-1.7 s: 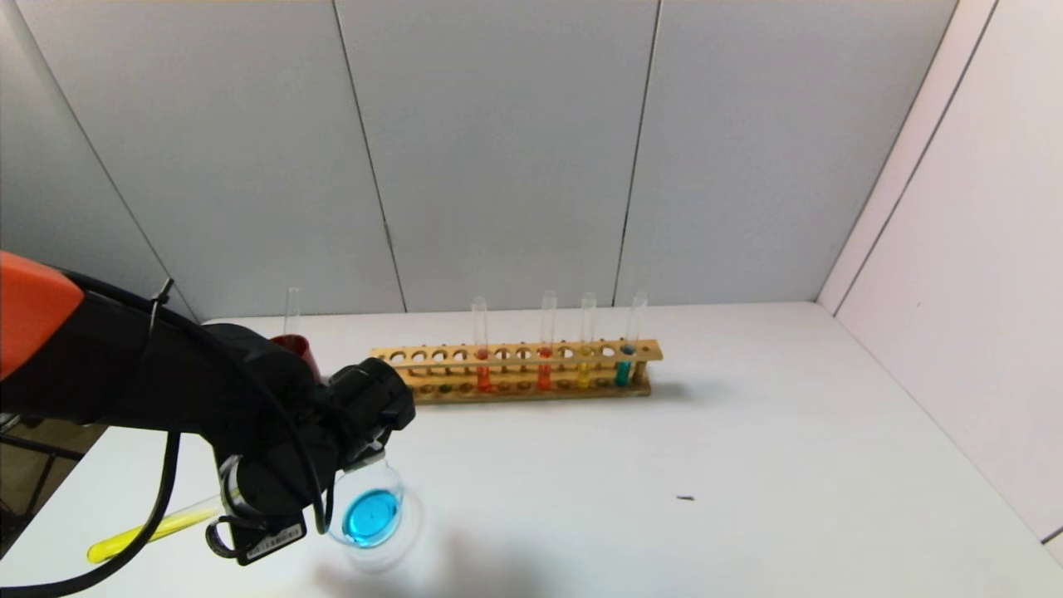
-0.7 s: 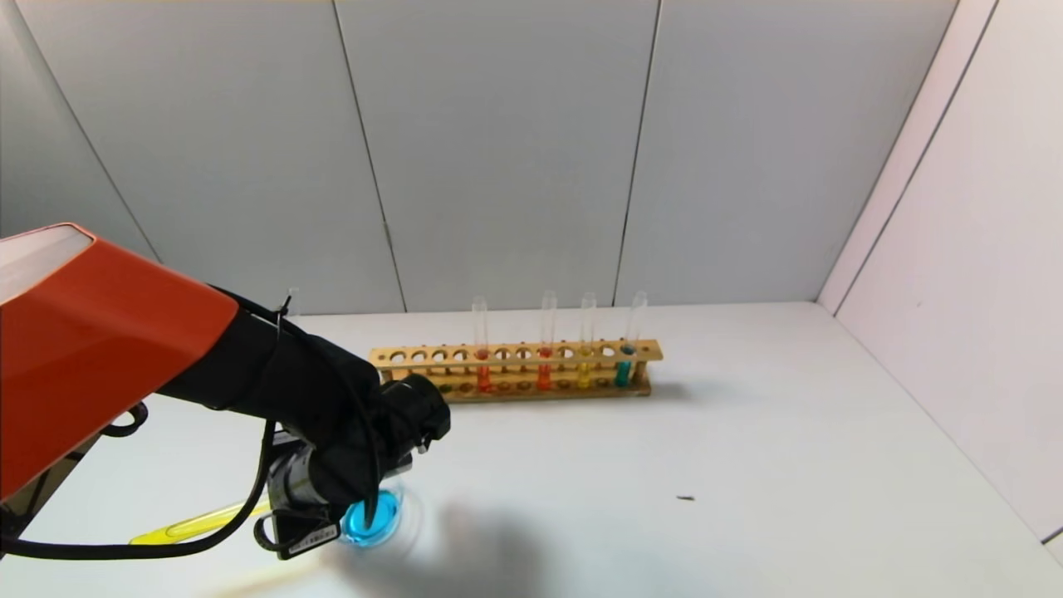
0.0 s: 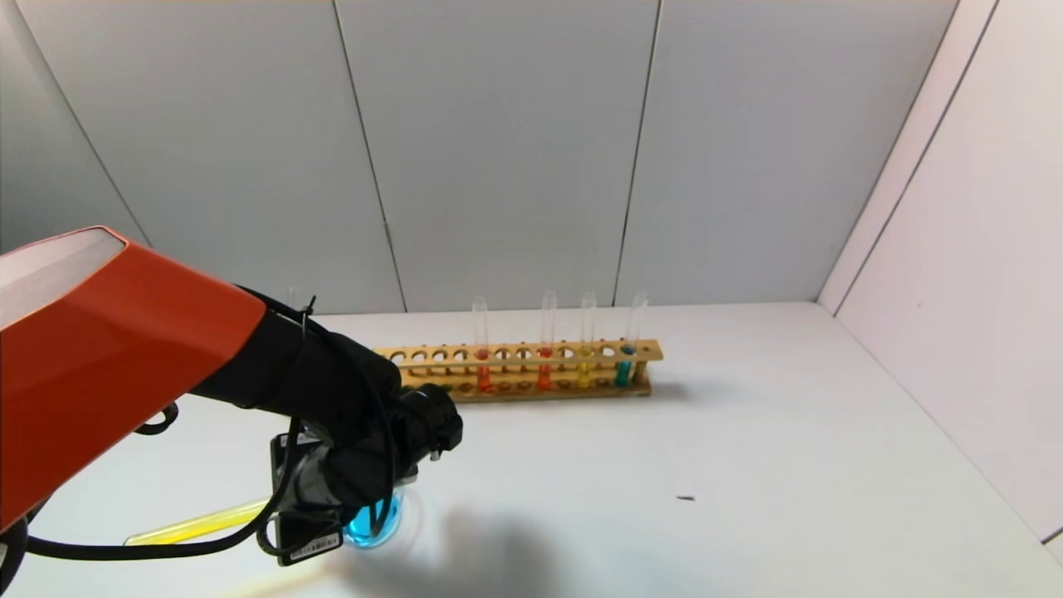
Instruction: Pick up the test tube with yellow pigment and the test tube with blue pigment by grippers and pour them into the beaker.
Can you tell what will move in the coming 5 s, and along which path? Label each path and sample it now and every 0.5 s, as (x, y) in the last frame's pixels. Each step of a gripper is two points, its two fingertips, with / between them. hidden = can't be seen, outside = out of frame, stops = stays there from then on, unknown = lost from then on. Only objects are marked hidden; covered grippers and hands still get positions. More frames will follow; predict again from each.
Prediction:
test tube with yellow pigment: (256, 513) (265, 514) (271, 512) (272, 504) (272, 496) (275, 490) (277, 490) (271, 503) (272, 517) (278, 505) (280, 465)
robot's left gripper: (285, 496)/(286, 513) (297, 501)/(298, 517) (297, 493)/(297, 510) (301, 487)/(300, 503) (297, 485)/(296, 501) (301, 480)/(299, 497) (300, 485)/(298, 502) (294, 495)/(295, 512) (301, 492)/(306, 508) (332, 466)/(342, 477) (308, 415)/(323, 422)

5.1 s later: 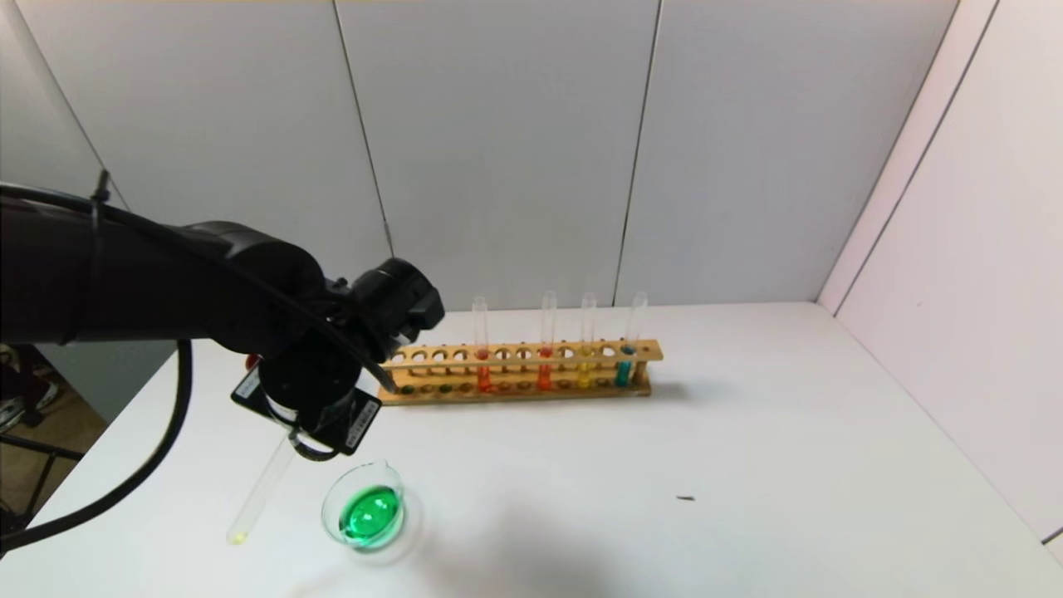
test tube with yellow pigment: (281, 460) (264, 360) (254, 303) (254, 277) (273, 284) (278, 304) (282, 325) (294, 347) stops
robot's left gripper: (302, 404)/(317, 411) (272, 313)/(288, 317) (255, 269)/(271, 271) (259, 254)/(273, 256) (274, 270)/(287, 271) (280, 295)/(293, 295) (271, 303)/(291, 303) (222, 289)/(297, 291) (139, 276)/(243, 279) outside/(125, 299) outside

